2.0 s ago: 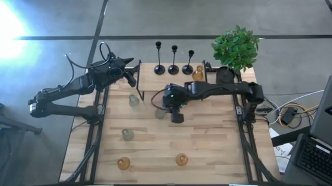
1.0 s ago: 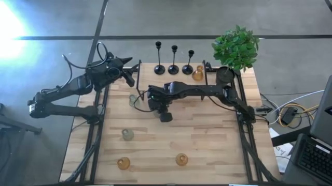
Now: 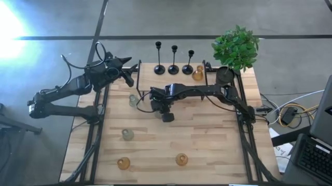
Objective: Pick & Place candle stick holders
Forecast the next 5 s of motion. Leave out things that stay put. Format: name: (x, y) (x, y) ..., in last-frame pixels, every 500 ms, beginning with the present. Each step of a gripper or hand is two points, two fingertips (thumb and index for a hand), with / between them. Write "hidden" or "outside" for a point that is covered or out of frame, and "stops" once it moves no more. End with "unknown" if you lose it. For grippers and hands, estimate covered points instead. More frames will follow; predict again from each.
green glass candle holder: (160, 112) (166, 102) (172, 90) hidden hidden hidden (181, 74) stops
robot's right gripper: (160, 112)/(159, 111) (164, 106)/(164, 106) (177, 84)/(177, 84) (182, 74)/(182, 74) (182, 73)/(182, 73) (183, 74)/(183, 73) (183, 74)/(183, 73) (182, 75)/(182, 73) (181, 73)/(181, 70) stops

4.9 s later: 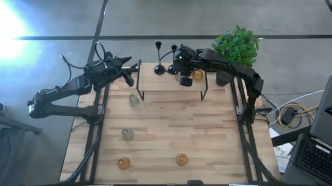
robot's left gripper: (132, 57)/(137, 63) (132, 57)/(137, 63) (131, 58)/(137, 63) (126, 81)/(129, 87) (136, 114)/(134, 121) (149, 124)/(146, 131) (136, 130)/(135, 137) (118, 142)/(120, 149) (118, 153)/(119, 160) (119, 157)/(119, 164) (119, 157)/(119, 162)
robot's right gripper: (180, 71)/(181, 68) (180, 70)/(180, 67) (186, 75)/(186, 73) (201, 91)/(201, 89) (204, 96)/(204, 94) (199, 94)/(200, 92) (198, 93)/(199, 91) (194, 92)/(195, 91) stops

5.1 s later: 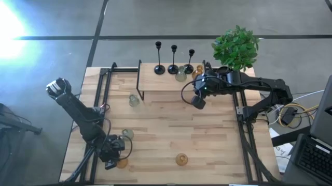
amber glass candle holder: (121, 162) (128, 146) (137, 124) (157, 88) (164, 84) (164, 80) (165, 79) (165, 79) (160, 82) (158, 82) (161, 80)
robot's left gripper: (119, 158)/(119, 161) (119, 160)/(119, 160) (135, 116)/(135, 116) (155, 84)/(155, 84) (162, 79)/(162, 80) (161, 77)/(162, 78) (162, 75)/(162, 75) (163, 77)/(163, 77) (156, 78)/(156, 78) (154, 78)/(155, 79) (157, 76)/(157, 77)
robot's right gripper: (194, 90)/(194, 88) (193, 87)/(194, 85) (194, 86)/(195, 84) (194, 86)/(195, 84) (194, 86)/(195, 84) (194, 84)/(195, 83) (195, 81)/(196, 80) (197, 79)/(197, 78) (196, 82)/(197, 80) (210, 85)/(210, 84) (215, 89)/(215, 88)

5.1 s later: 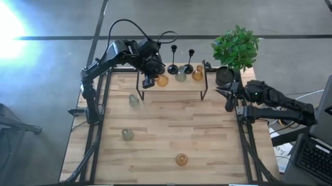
amber glass candle holder: (161, 80) (161, 80) (158, 84) (160, 89) (161, 91) (159, 93) (159, 91) (161, 89) (162, 83) stops
robot's left gripper: (157, 76)/(157, 77) (157, 76)/(157, 77) (155, 80)/(155, 81) (156, 86)/(155, 86) (157, 88)/(157, 88) (155, 90)/(155, 90) (154, 88)/(154, 88) (157, 86)/(157, 86) (158, 80)/(157, 81) (158, 78)/(158, 78) (160, 77)/(159, 78)

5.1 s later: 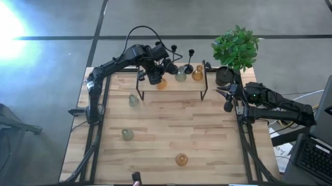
robot's left gripper: (161, 77)/(159, 77) (164, 74)/(163, 75) (167, 65)/(166, 66) (151, 61)/(152, 63) (139, 79)/(139, 80) (148, 88)/(148, 90) (152, 86)/(153, 88) (157, 84)/(158, 85) (161, 82)/(162, 83) (163, 80)/(164, 82) (162, 77)/(163, 78)

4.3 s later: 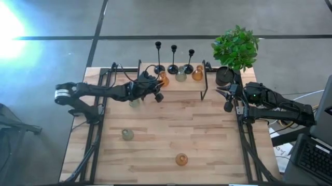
human hand: outside outside outside outside outside outside outside (30, 77)/(36, 78) (29, 59)/(36, 61) (47, 39)/(54, 40) outside
robot's left gripper: (163, 81)/(164, 83) (162, 78)/(163, 79) (162, 77)/(163, 78) (164, 76)/(165, 78) (164, 76)/(165, 77) (151, 80)/(151, 81) (129, 109)/(129, 110) (127, 106)/(127, 107) (130, 104)/(130, 105) (131, 98)/(131, 99) (132, 98)/(131, 102)

